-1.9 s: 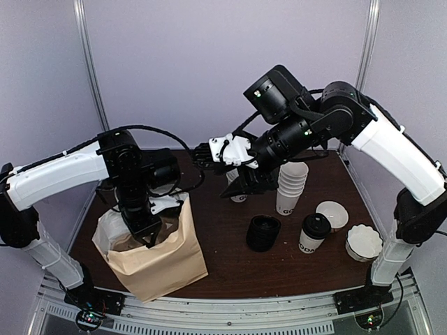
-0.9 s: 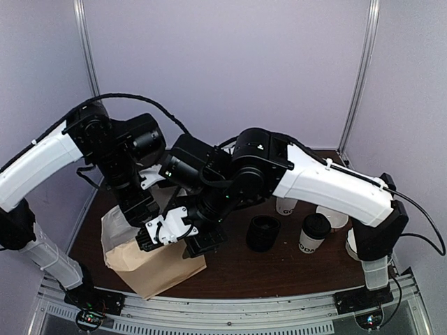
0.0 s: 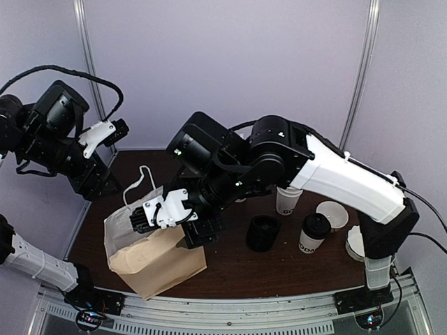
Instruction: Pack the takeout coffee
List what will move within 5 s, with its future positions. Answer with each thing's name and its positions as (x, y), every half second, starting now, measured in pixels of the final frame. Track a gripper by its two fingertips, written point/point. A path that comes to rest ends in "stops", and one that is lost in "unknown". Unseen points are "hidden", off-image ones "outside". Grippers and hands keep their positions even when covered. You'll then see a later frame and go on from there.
brown paper bag: (152, 243) (152, 243) (162, 251) (169, 235) (170, 224) (173, 221) (174, 224) (167, 227) (160, 218) (171, 211) (175, 208)
brown pulp cup carrier: hidden hidden hidden (166, 248) (174, 236) (178, 231) (176, 231) (167, 230) (161, 225) (173, 214) (175, 205)
robot's left gripper: (106, 171)/(121, 191) (121, 194)/(134, 209) (144, 201)/(144, 201) (150, 188)/(150, 188) (154, 188)/(154, 188) (157, 187)/(157, 187) (158, 190)/(158, 191) (151, 193)/(151, 193) (144, 187)/(144, 187) (154, 178)/(154, 178) (157, 181)/(157, 181)
robot's right gripper: (179, 244)/(166, 210) (171, 252)/(160, 225) (170, 253)/(170, 253) (189, 286)/(180, 276) (185, 259)/(176, 239) (186, 262)/(180, 249) (187, 211)/(186, 188) (185, 230)/(184, 204) (180, 231)/(181, 206) (176, 247)/(179, 222) (179, 231)/(188, 203)

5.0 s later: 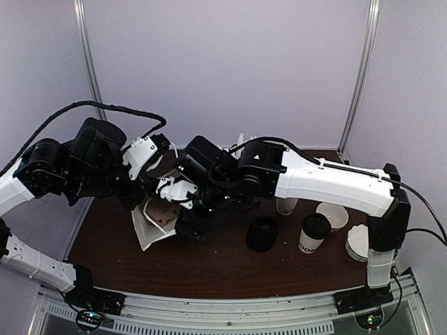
brown paper bag: (175, 208) (177, 208) (178, 211) (182, 222) (195, 231) (202, 234) (205, 250) (203, 256) (201, 255) (200, 252) (199, 247)
brown pulp cup carrier: (175, 205) (179, 207) (180, 216) (184, 229) hidden hidden (210, 249) (208, 249) (206, 250) (205, 247) (203, 241)
robot's left gripper: (157, 181)/(157, 181) (155, 178)/(155, 179) (156, 185)/(156, 185) (148, 182)/(148, 182) (141, 170)/(149, 179) (155, 210)/(159, 221) (169, 212)/(173, 231) (170, 222)/(173, 245) (166, 241)/(168, 260) (172, 238)/(177, 264) (176, 221)/(189, 258)
robot's right gripper: (179, 231)/(188, 203) (174, 251)/(175, 233) (179, 245)/(179, 240) (178, 245)/(178, 245) (185, 266)/(185, 266) (196, 297)/(196, 297) (205, 299)/(205, 299) (196, 301)/(196, 301) (193, 301)/(193, 301) (192, 309)/(192, 309) (193, 311)/(193, 311)

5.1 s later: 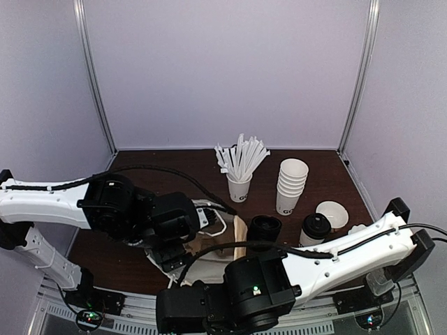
brown paper bag: (199, 246) (195, 246) (179, 243) (169, 244) (165, 239) (165, 243) (170, 227) (174, 212) (185, 227) (195, 243) (173, 274)
brown pulp cup carrier: (203, 240) (203, 245) (178, 241) (169, 252) (166, 249) (163, 242) (157, 225) (169, 221) (155, 191) (139, 159) (123, 136)
robot's left gripper: (173, 221)/(187, 256) (179, 238)/(187, 255) (155, 214)/(160, 229) (158, 229)/(168, 256) (148, 220)/(162, 251) (146, 251)/(151, 261) (145, 238)/(146, 241) (137, 246)/(136, 250) (106, 220)/(104, 224) (102, 196)/(101, 198) (95, 172)/(95, 174)
robot's right gripper: (194, 311)/(194, 311) (193, 312)/(193, 312) (188, 306)/(188, 306) (184, 311)/(184, 311) (182, 313)/(182, 313) (182, 314)/(182, 314) (182, 312)/(182, 312) (172, 302)/(172, 302) (185, 309)/(185, 309) (174, 297)/(174, 297) (152, 278)/(152, 278)

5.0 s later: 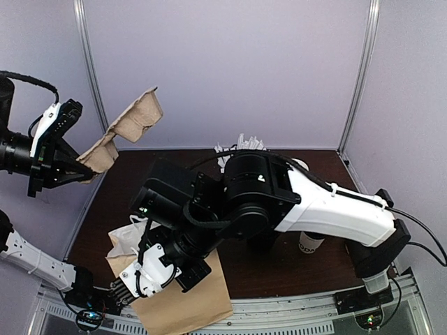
brown paper bag: (172, 276) (170, 274) (173, 267) (175, 261) (178, 255) (178, 255) (175, 262) (172, 278) (171, 258) (190, 220) (197, 231)
brown pulp cup carrier: (122, 135) (131, 144) (137, 147) (142, 150) (148, 153) (138, 138) (135, 135) (131, 128) (131, 129) (127, 134) (127, 136)
robot's left gripper: (94, 172)/(94, 174) (101, 180)/(101, 181) (107, 180)/(107, 182) (106, 182)/(106, 183) (116, 185)/(117, 187) (111, 173)/(111, 174) (109, 172)/(109, 173) (106, 165)/(107, 167) (106, 165)/(106, 167) (102, 171)/(102, 173) (103, 174)/(103, 176)
robot's right gripper: (152, 277)/(152, 277) (147, 259)/(147, 258) (165, 277)/(155, 266) (190, 311)/(176, 302) (189, 295)/(158, 266) (207, 285)/(172, 253) (187, 272)/(155, 231) (198, 286)/(162, 251) (187, 228)/(163, 185) (188, 238)/(162, 201) (192, 240)/(171, 206)

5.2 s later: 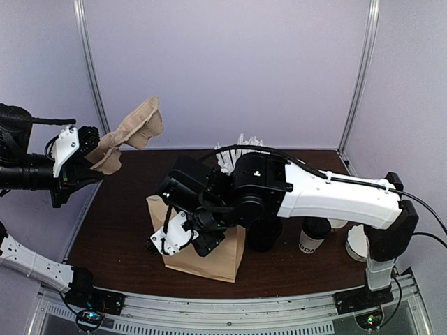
brown paper bag: (200, 235) (196, 235) (196, 233) (198, 230) (199, 226) (199, 226) (198, 228) (198, 229) (202, 226) (203, 225) (208, 230)
brown pulp cup carrier: (127, 136) (128, 137) (132, 138) (135, 138) (141, 139) (161, 143) (186, 155) (195, 163) (192, 161) (185, 152) (145, 122)
robot's left gripper: (104, 174)/(104, 175) (104, 175)/(105, 176) (107, 175)/(107, 177) (111, 175)/(112, 176) (114, 175)/(115, 177) (133, 172)/(133, 174) (163, 187)/(163, 188) (167, 196)/(167, 197) (167, 197)/(167, 199) (168, 193)/(168, 194) (119, 154)/(120, 155)
robot's right gripper: (194, 238)/(171, 203) (210, 239)/(184, 210) (211, 231)/(182, 198) (214, 225)/(186, 197) (220, 221)/(192, 194) (230, 232)/(195, 211) (229, 226)/(193, 208) (227, 210)/(193, 189) (226, 200)/(194, 178) (223, 187)/(194, 160) (230, 173)/(205, 140)

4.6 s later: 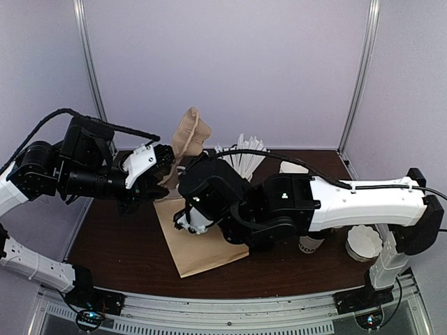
brown paper bag: (203, 225) (209, 231) (207, 225) (207, 226) (207, 226) (207, 226) (197, 218) (186, 199) (187, 200) (189, 211) (190, 218)
brown pulp cup carrier: (182, 149) (137, 116) (153, 117) (142, 112) (135, 115) (139, 120) (143, 122) (148, 124) (169, 134) (187, 153) (194, 175)
robot's left gripper: (167, 191)/(167, 193) (118, 156)/(118, 157) (134, 161)/(135, 163) (120, 148)/(121, 149) (114, 157)/(115, 158) (117, 158)/(118, 160) (118, 159)/(119, 160) (128, 168)/(128, 169) (150, 178)/(150, 180) (150, 193)/(150, 195) (166, 205)/(166, 207)
robot's right gripper: (222, 185)/(194, 159) (231, 171)/(207, 135) (258, 154)/(249, 114) (226, 190)/(216, 160) (205, 182)/(203, 165) (206, 180)/(205, 173) (204, 181)/(204, 181) (193, 159)/(193, 159) (194, 163)/(194, 163) (197, 173)/(197, 173) (198, 175)/(198, 175)

